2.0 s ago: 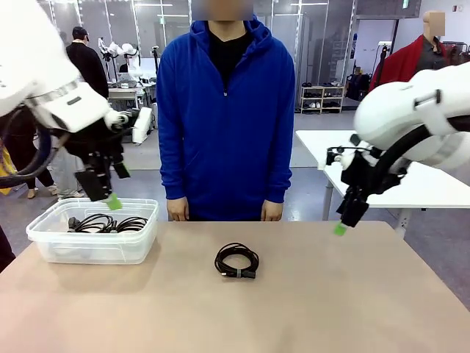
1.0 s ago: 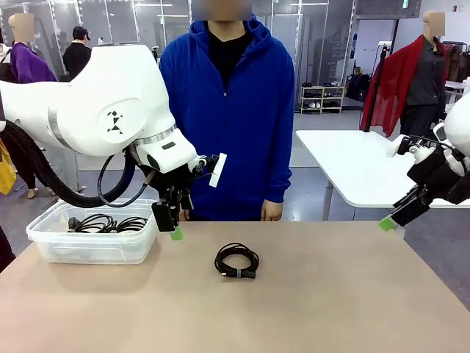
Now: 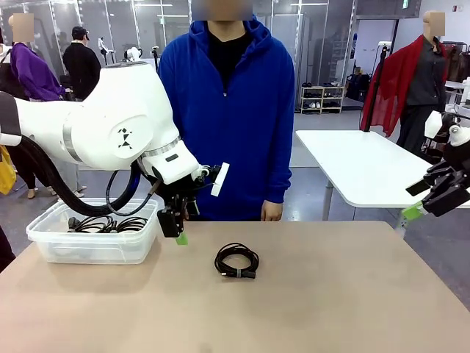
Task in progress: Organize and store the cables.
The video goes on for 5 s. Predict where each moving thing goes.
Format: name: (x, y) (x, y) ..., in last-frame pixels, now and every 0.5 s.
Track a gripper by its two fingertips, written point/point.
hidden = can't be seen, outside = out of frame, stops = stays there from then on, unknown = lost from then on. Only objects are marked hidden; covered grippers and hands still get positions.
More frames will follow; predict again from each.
robot's left gripper: (184, 241)/(195, 213) (185, 241)/(197, 213) (189, 241)/(201, 213) (217, 255)/(232, 229) (223, 263)/(239, 237) (228, 265)/(240, 240) (239, 264)/(247, 240) (241, 268)/(248, 245) (238, 270)/(244, 249) (239, 268)/(245, 247) (238, 272)/(243, 251)

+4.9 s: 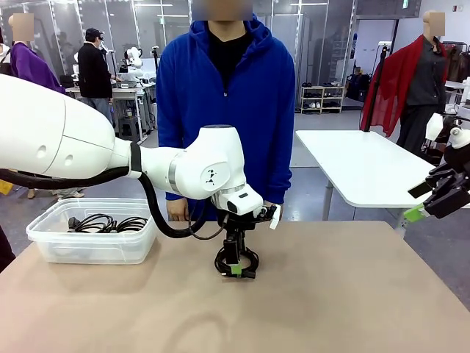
coiled black cable with grey strap: (236, 260) (236, 260) (236, 260) (236, 260) (236, 260) (236, 260) (236, 260) (236, 260) (236, 261) (235, 259) (230, 239)
robot's left gripper: (237, 270)/(243, 249) (239, 277)/(244, 256) (236, 277)/(237, 256) (237, 275)/(236, 254) (236, 275)/(236, 253) (237, 278)/(237, 256) (241, 282)/(240, 260) (240, 285)/(239, 265) (240, 282)/(239, 272) (240, 272)/(240, 271) (235, 249)/(234, 246)

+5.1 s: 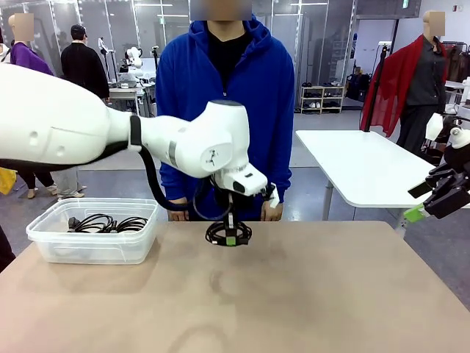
coiled black cable with grey strap: (228, 234) (219, 204) (183, 198) (147, 201) (139, 206) (135, 205) (115, 199) (119, 201) (124, 210) (125, 220) (124, 223)
robot's left gripper: (232, 242)/(232, 239) (219, 210)/(219, 208) (180, 202)/(182, 199) (127, 212)/(130, 209) (125, 217)/(128, 213) (122, 217)/(125, 214) (96, 209)/(100, 206) (111, 207)/(113, 204) (118, 218)/(120, 215) (120, 228)/(121, 225) (118, 232)/(123, 223)

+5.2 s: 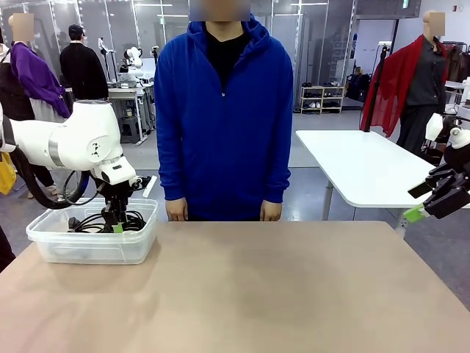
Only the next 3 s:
robot's left gripper: (117, 231)/(124, 220) (115, 229)/(125, 212) (113, 223)/(123, 204) stops

